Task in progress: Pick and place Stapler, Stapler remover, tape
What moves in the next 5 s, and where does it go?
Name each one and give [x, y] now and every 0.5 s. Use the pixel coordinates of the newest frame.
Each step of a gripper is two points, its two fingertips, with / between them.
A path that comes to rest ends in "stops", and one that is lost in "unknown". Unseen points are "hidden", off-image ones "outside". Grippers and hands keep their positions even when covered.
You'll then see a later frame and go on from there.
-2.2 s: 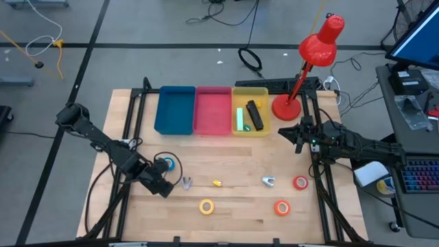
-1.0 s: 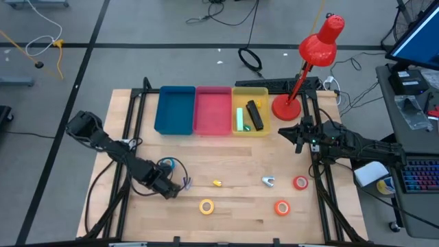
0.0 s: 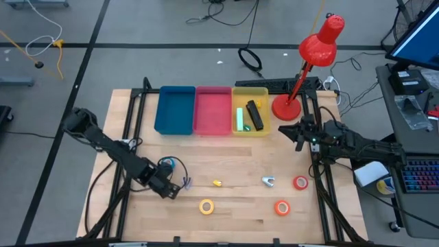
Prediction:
small green stapler: hidden [193, 158] [203, 146] [215, 133] [216, 130] [216, 128] [216, 127] [217, 126] stops
robot's left gripper: [166, 189]/[169, 190] [192, 159]/[194, 160] [211, 134]/[212, 135] [217, 131]/[218, 132] [217, 129]/[218, 130] [216, 127]/[217, 128] [217, 126]/[218, 127] stops
robot's right gripper: [279, 129]/[279, 128] [261, 129]/[261, 127] [241, 133]/[241, 129] [225, 132]/[225, 125] [217, 132]/[217, 126] [217, 136]/[217, 130] [216, 132]/[215, 126] [215, 129]/[215, 124] [215, 128]/[215, 125] stops

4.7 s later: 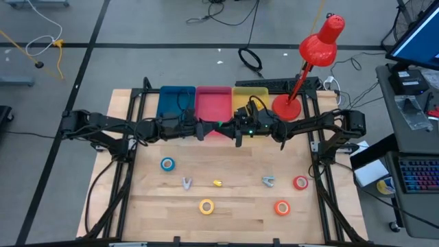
small green stapler: [219, 124] [219, 123] [219, 122] [219, 121] [219, 121] [219, 121] [221, 121] [228, 117] hidden hidden hidden
robot's left gripper: [220, 126]/[220, 127] [219, 125]/[220, 126] [219, 123]/[221, 126] [218, 122]/[220, 124] [218, 119]/[219, 121] [218, 119]/[219, 121] [216, 111]/[217, 112] [214, 109]/[216, 110] [215, 111]/[216, 112] [216, 114]/[217, 116] [217, 121]/[218, 123]
robot's right gripper: [215, 127]/[215, 125] [215, 126]/[216, 124] [215, 125]/[216, 124] [215, 125]/[216, 124] [215, 125]/[216, 123] [215, 125]/[216, 124] [216, 127]/[217, 126] [235, 118]/[236, 117] [248, 121]/[250, 120] [247, 125]/[249, 122] [245, 120]/[248, 117]

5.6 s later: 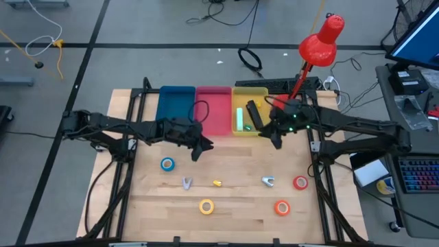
small yellow stapler: [217, 183] [217, 183] [217, 183] [217, 183] [217, 183] [217, 183] [218, 184] [219, 176] [227, 160] [242, 137] [243, 133]
robot's left gripper: [213, 144]/[214, 148] [213, 148]/[214, 152] [222, 162]/[223, 166] [221, 171]/[221, 175] [216, 177]/[216, 183] [216, 175]/[216, 186] [217, 179]/[217, 189] [217, 182]/[217, 184] [228, 159]/[228, 161] [243, 137]/[243, 139] [243, 133]/[244, 135]
robot's right gripper: [259, 135]/[260, 131] [276, 150]/[277, 146] [281, 149]/[281, 146] [284, 152]/[284, 149] [284, 152]/[284, 149] [284, 151]/[284, 148] [284, 151]/[284, 148] [283, 150]/[283, 147] [273, 141]/[273, 137] [256, 140]/[255, 133] [248, 136]/[248, 126]

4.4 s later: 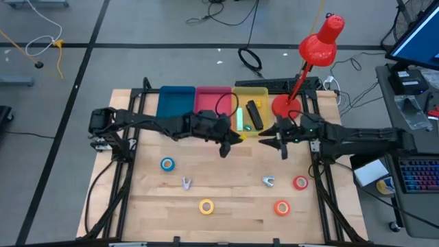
small yellow stapler: [241, 137] [242, 134] [243, 131] [243, 131] [242, 130] [242, 129] [242, 128] [242, 128] [244, 122] [246, 114] [248, 107]
robot's left gripper: [242, 138]/[243, 140] [243, 133]/[243, 135] [243, 132]/[244, 135] [243, 132]/[244, 134] [243, 132]/[244, 134] [243, 131]/[243, 133] [243, 130]/[243, 133] [243, 128]/[244, 132] [240, 123]/[243, 132] [235, 125]/[239, 132] [227, 130]/[232, 137]
robot's right gripper: [259, 141]/[259, 135] [250, 136]/[249, 127] [244, 133]/[244, 124] [241, 132]/[241, 125] [241, 133]/[241, 127] [241, 133]/[242, 128] [242, 130]/[242, 128] [242, 129]/[242, 128] [243, 125]/[243, 124] [246, 116]/[246, 114] [251, 104]/[252, 103]

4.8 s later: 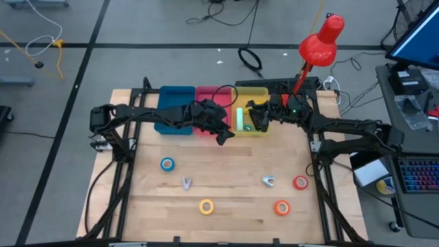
small yellow stapler: [248, 110] [250, 103] [252, 95] [246, 92] [243, 95] [244, 98] stops
robot's left gripper: [231, 128]/[235, 135] [226, 128]/[230, 135] [213, 122]/[218, 129] [196, 119]/[200, 125] [190, 116]/[192, 123] [190, 116]/[192, 123] [190, 117]/[192, 124] [190, 118]/[192, 125] [190, 118]/[192, 125] [191, 121]/[192, 128] [191, 126]/[192, 133]
robot's right gripper: [249, 109]/[249, 107] [252, 100]/[254, 99] [253, 95]/[254, 94] [248, 91]/[249, 90] [243, 91]/[245, 91] [243, 97]/[245, 96] [243, 98]/[245, 97] [243, 97]/[245, 96] [241, 97]/[246, 95] [241, 92]/[246, 90] [255, 105]/[259, 102]

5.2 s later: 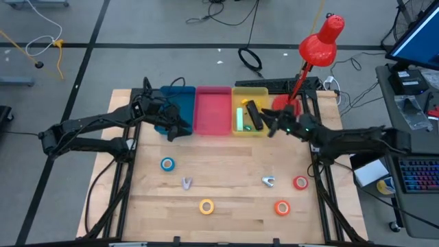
blue tape roll: [167, 164] [167, 164] [167, 164] [167, 164] hidden hidden hidden hidden hidden [217, 133] [218, 130]
robot's left gripper: [191, 127]/[192, 134] [192, 131]/[193, 137] [189, 145]/[192, 151] [170, 156]/[177, 162] [166, 164]/[174, 170] [165, 168]/[171, 174] [168, 169]/[169, 170] [199, 148]/[199, 149] [208, 134]/[208, 134] [218, 134]/[218, 134] [219, 131]/[219, 131]
robot's right gripper: [259, 112]/[261, 110] [270, 121]/[270, 118] [269, 126]/[268, 122] [269, 126]/[268, 122] [269, 126]/[268, 122] [269, 126]/[268, 122] [269, 126]/[268, 122] [261, 128]/[261, 123] [243, 130]/[244, 122] [231, 128]/[232, 116] [229, 131]/[229, 118]

